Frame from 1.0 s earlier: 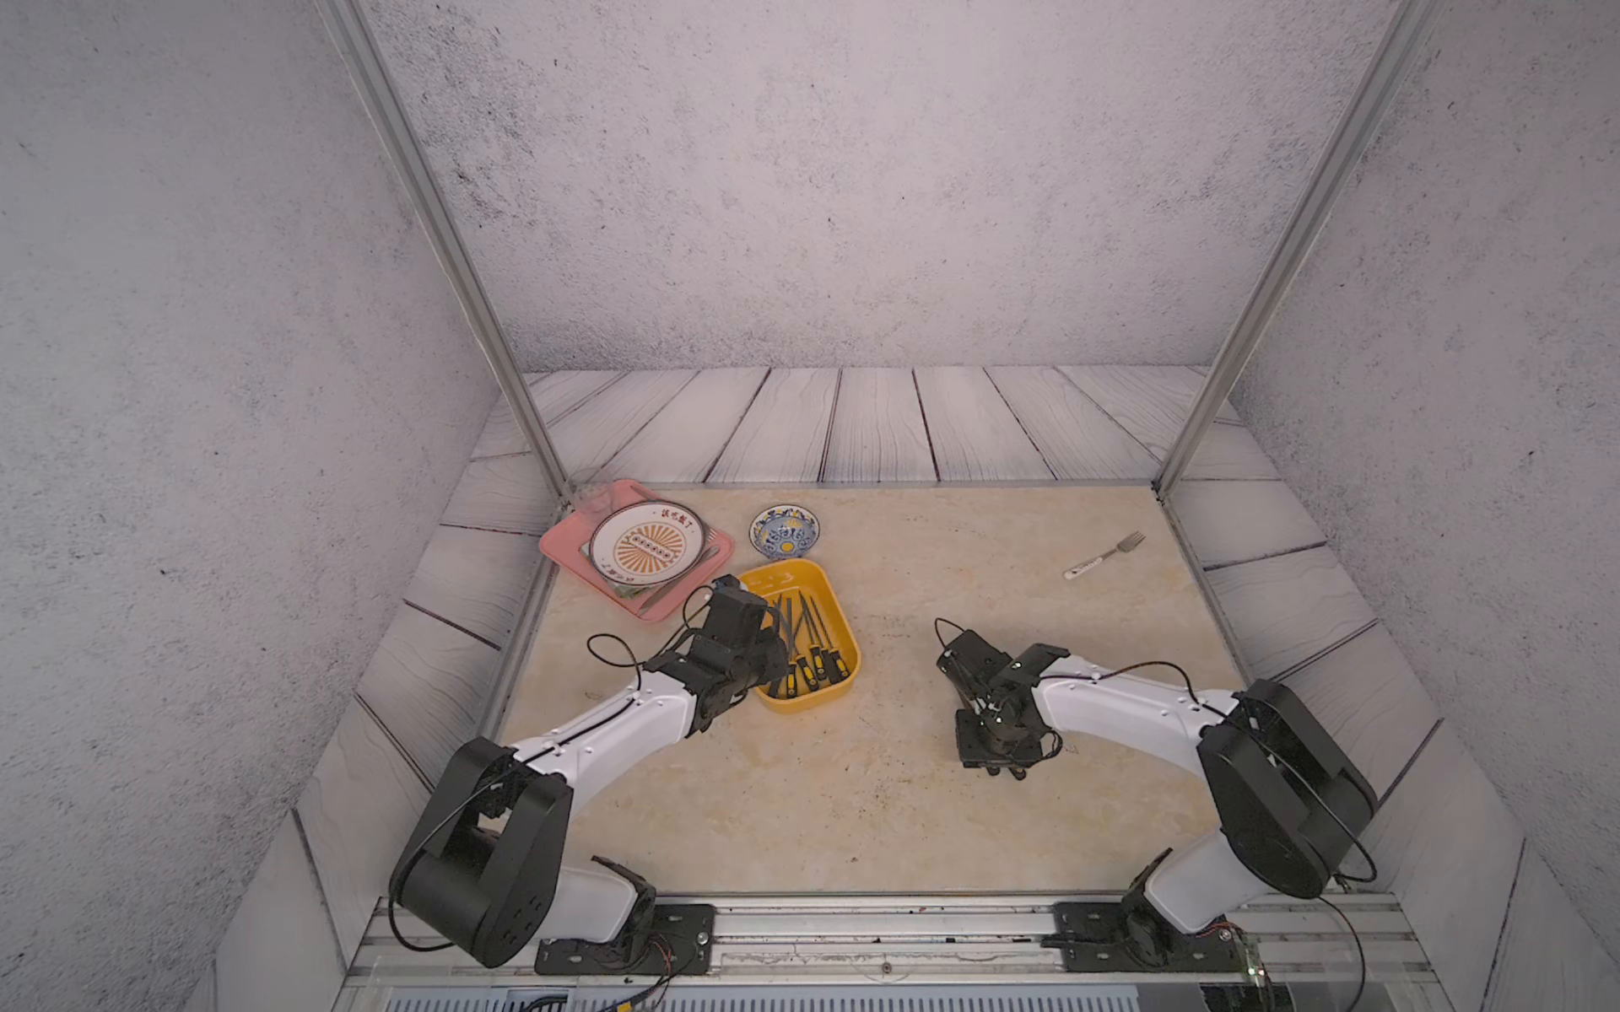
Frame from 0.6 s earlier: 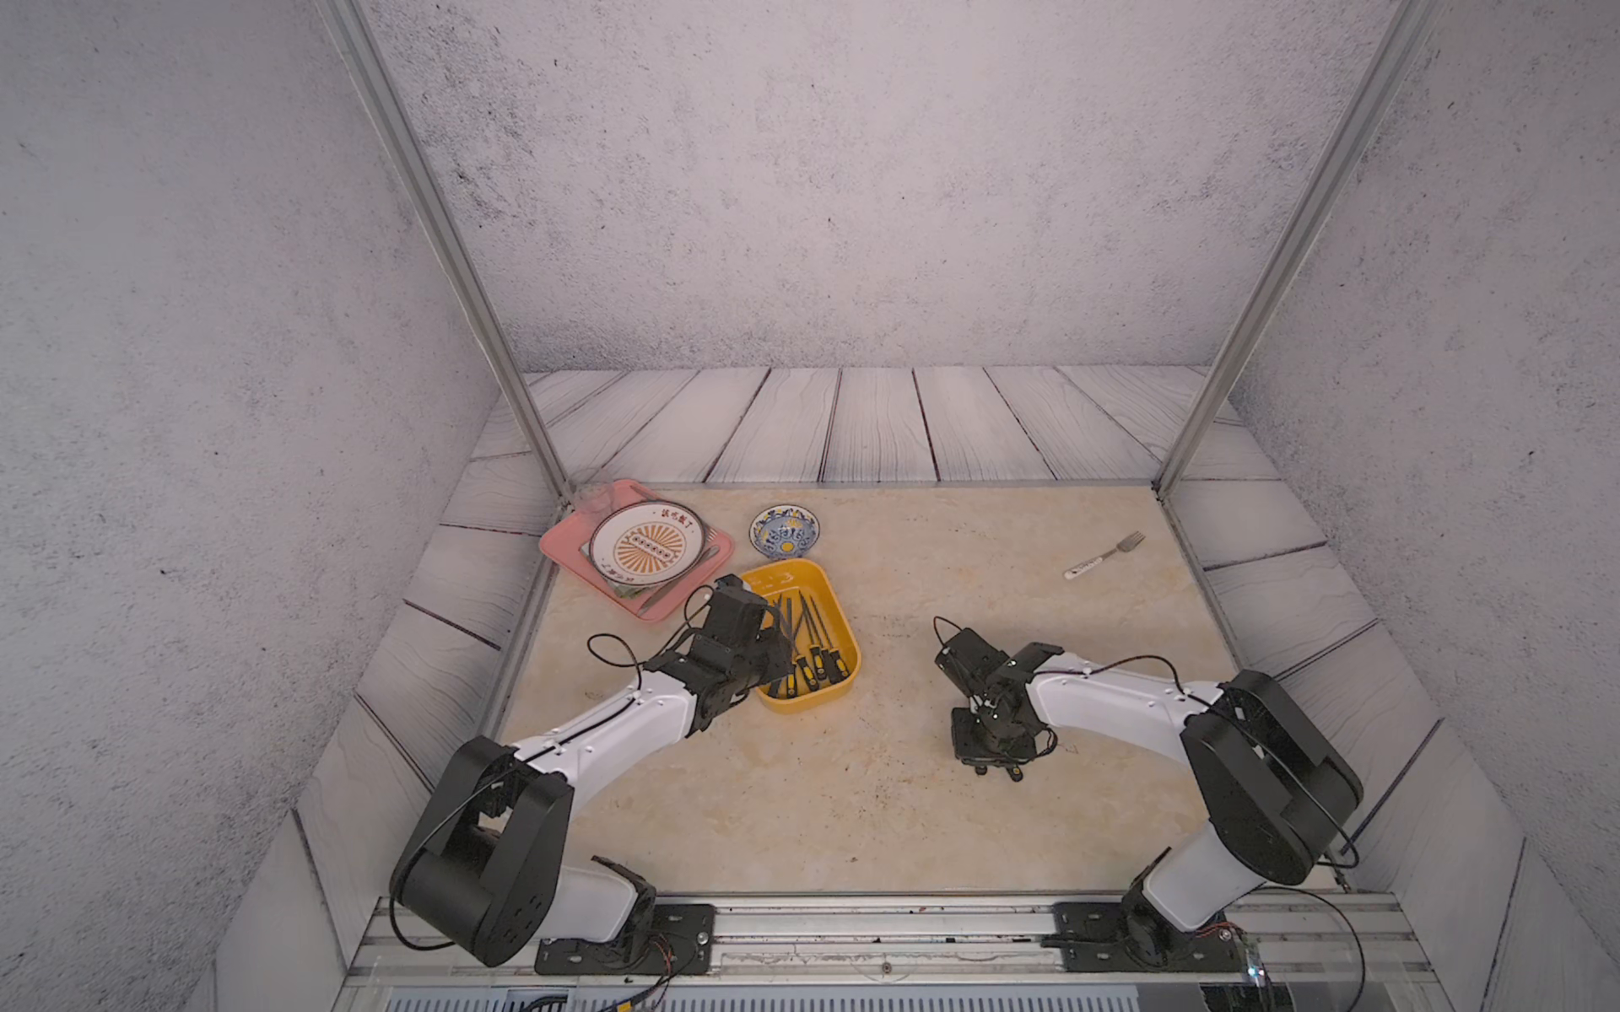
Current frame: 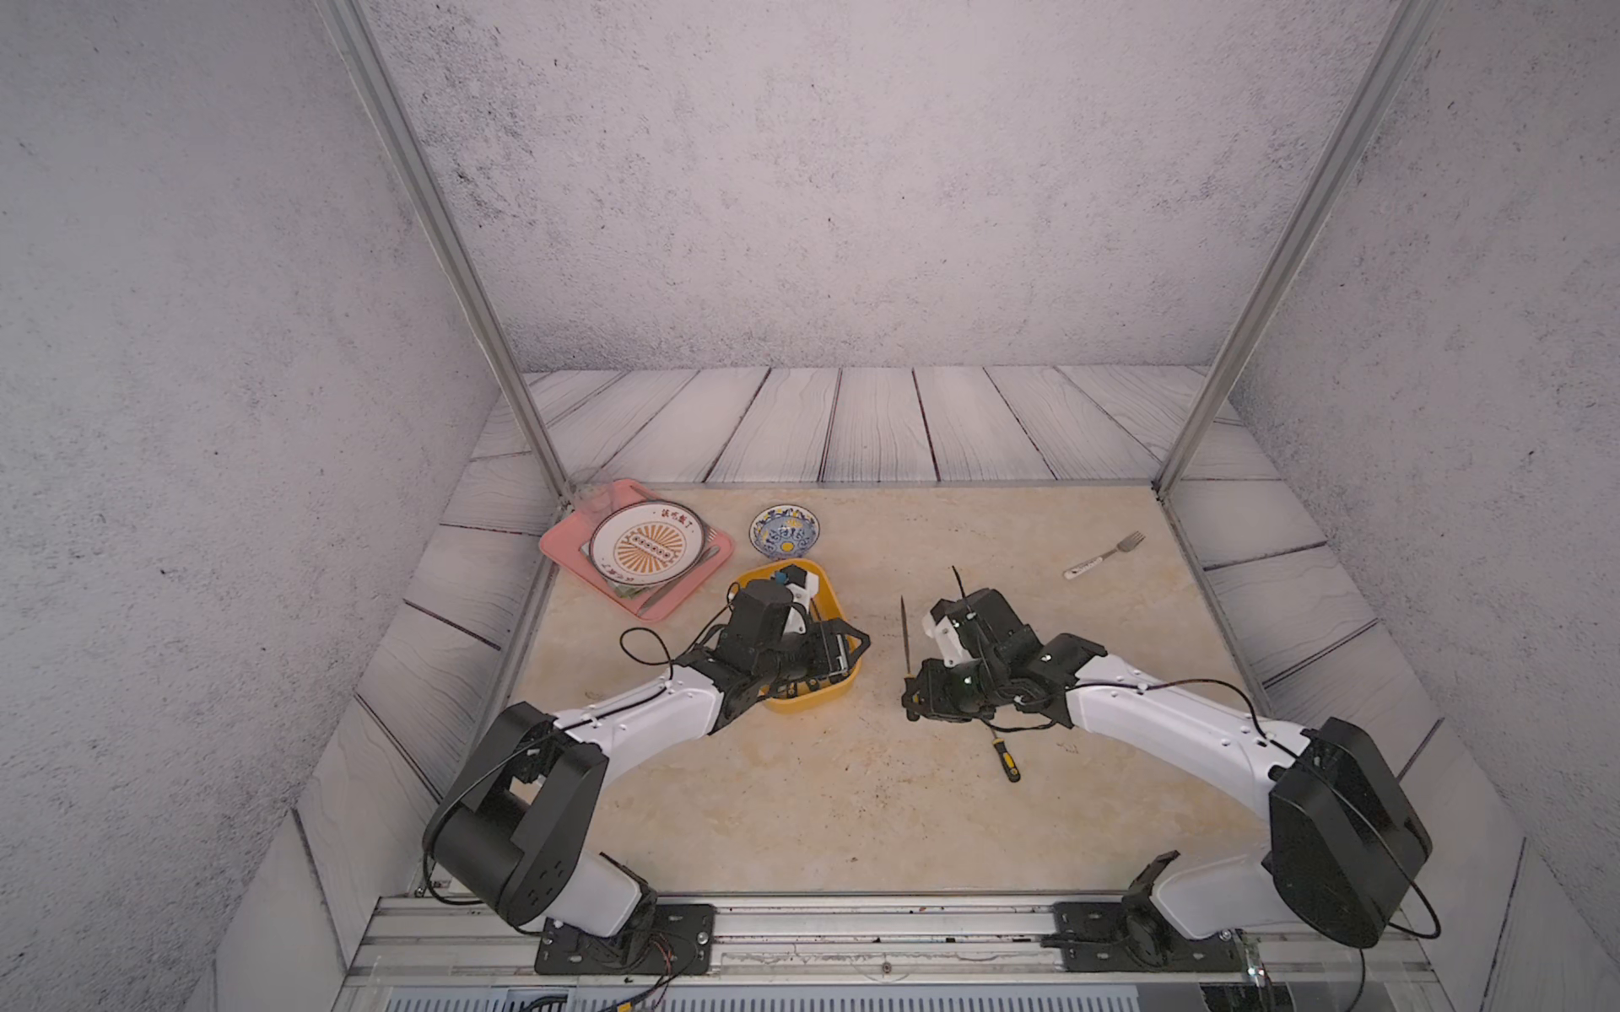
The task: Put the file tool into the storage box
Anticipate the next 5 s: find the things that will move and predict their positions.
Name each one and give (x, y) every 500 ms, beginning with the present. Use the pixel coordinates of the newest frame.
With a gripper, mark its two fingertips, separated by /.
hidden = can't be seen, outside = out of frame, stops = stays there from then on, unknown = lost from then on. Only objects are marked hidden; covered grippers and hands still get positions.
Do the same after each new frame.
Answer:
file with black and yellow handle: (906, 660) (881, 647) (860, 644) (808, 623) (813, 638) stops
file with black and yellow handle: (992, 734) (992, 734) (992, 734) (992, 734) (992, 734) (992, 734) (955, 721) (871, 678) (826, 649) (813, 637) (809, 642)
robot's left gripper: (840, 648)/(869, 640) (867, 647)/(890, 642) (878, 644)/(879, 643) (806, 616)/(812, 614) (788, 631)/(809, 625) (782, 666)/(804, 659) (792, 661)/(821, 651) (828, 654)/(855, 647) (852, 639)/(854, 639) (793, 585)/(801, 583) (720, 619)/(780, 604)
robot's right gripper: (904, 702)/(913, 703) (871, 691)/(879, 692) (863, 693)/(886, 695) (868, 693)/(892, 696) (905, 702)/(942, 705) (985, 761)/(1027, 759) (963, 755)/(969, 755) (861, 708)/(867, 708) (837, 693)/(849, 693) (835, 695)/(861, 694) (922, 668)/(956, 670)

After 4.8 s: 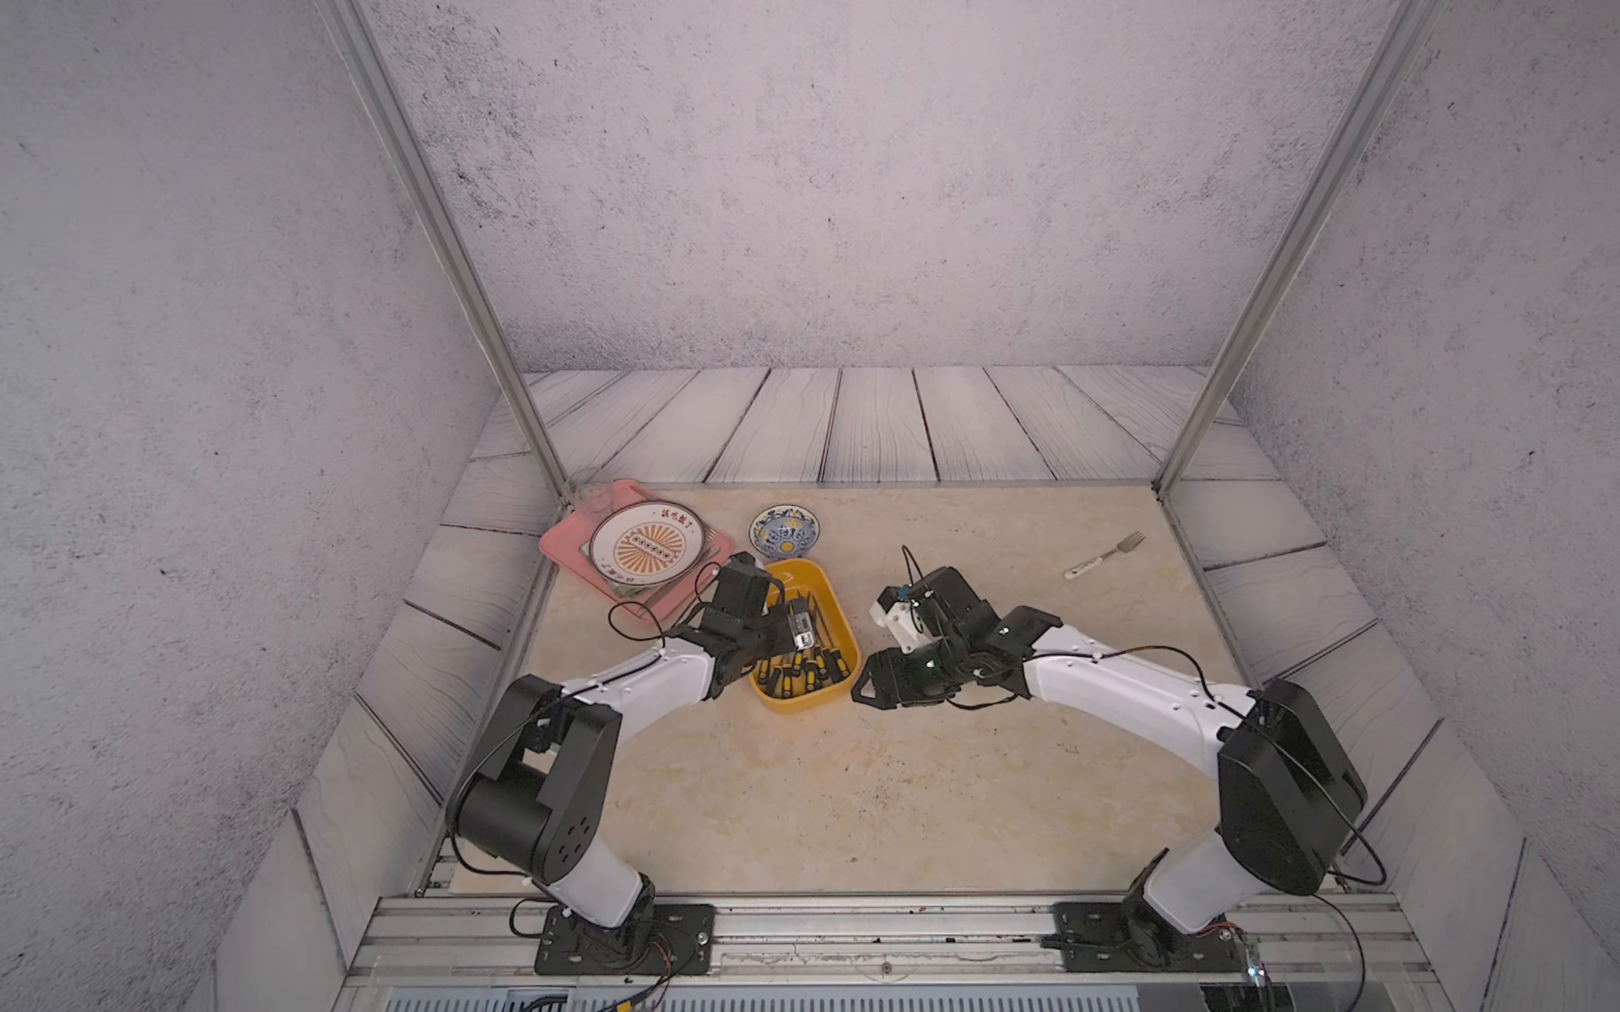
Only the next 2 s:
robot's left gripper: (759, 633)/(812, 618) (647, 596)/(715, 588) (616, 631)/(680, 628) (597, 629)/(660, 620) (614, 625)/(676, 620)
robot's right gripper: (854, 695)/(883, 693) (1055, 654)/(1096, 661) (1085, 637)/(1129, 642) (1070, 621)/(1135, 630) (1055, 619)/(1117, 622)

